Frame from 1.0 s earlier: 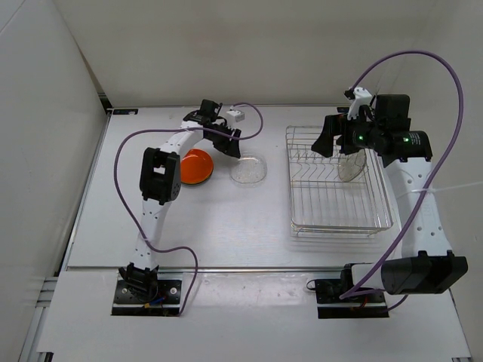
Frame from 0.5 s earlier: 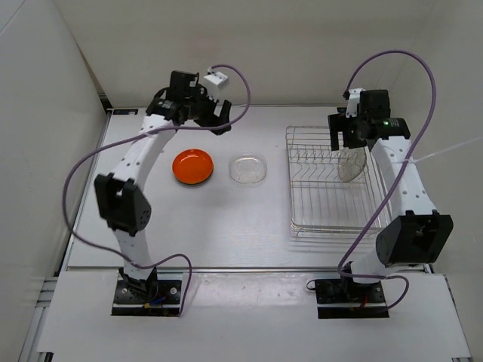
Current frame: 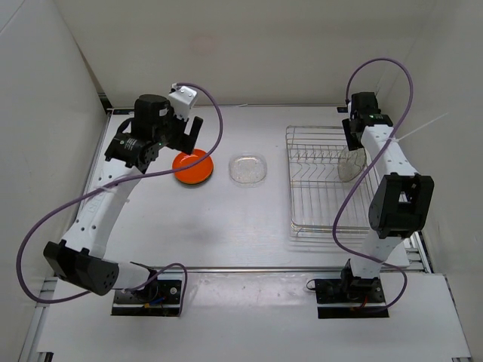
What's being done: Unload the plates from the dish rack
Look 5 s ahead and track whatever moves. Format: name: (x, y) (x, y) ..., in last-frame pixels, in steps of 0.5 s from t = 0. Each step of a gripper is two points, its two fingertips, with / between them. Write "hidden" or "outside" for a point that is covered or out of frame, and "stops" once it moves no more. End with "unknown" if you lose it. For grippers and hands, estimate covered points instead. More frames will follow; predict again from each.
smoky translucent plate: (352, 164) (351, 162) (352, 162) (348, 158) (335, 148) (314, 145) (303, 142) (299, 143) (287, 142) (236, 137) (241, 153)
robot's left gripper: (170, 126)/(195, 139) (167, 126)/(193, 138) (167, 126)/(193, 138) (172, 127)/(197, 139) (209, 119)/(229, 129) (269, 136)/(281, 144) (275, 131)/(284, 136) (280, 131)/(281, 131) (271, 133)/(271, 133) (215, 123)/(215, 123) (226, 144)/(226, 144)
robot's right gripper: (358, 148)/(372, 144) (366, 154)/(371, 152) (368, 154)/(368, 154) (381, 139)/(381, 139) (394, 119)/(394, 119) (330, 146)/(330, 146) (322, 139)/(322, 139) (319, 141)/(319, 141) (306, 144)/(326, 140) (313, 142)/(333, 139) (313, 144)/(333, 140)

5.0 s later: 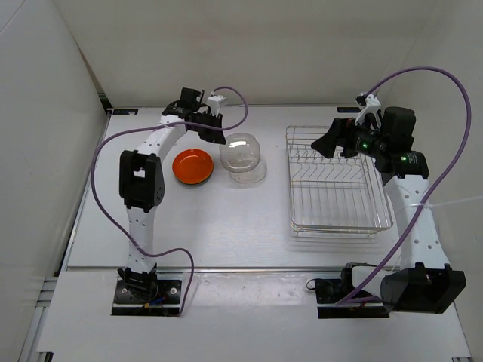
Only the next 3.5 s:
smoky translucent plate: (240, 152) (246, 156) (247, 158) (249, 160) (248, 163) stops
robot's left gripper: (226, 143)/(226, 143) (232, 146)/(232, 146) (233, 147)/(233, 147) (236, 149)/(236, 149) (234, 153)/(235, 154) (232, 153)/(236, 154) (217, 133)/(234, 140) (128, 101)/(155, 103)
robot's right gripper: (313, 143)/(333, 140) (313, 144)/(333, 140) (313, 144)/(333, 140) (313, 144)/(334, 140) (313, 144)/(334, 140) (315, 144)/(335, 140) (322, 140)/(345, 138) (364, 134)/(390, 138)

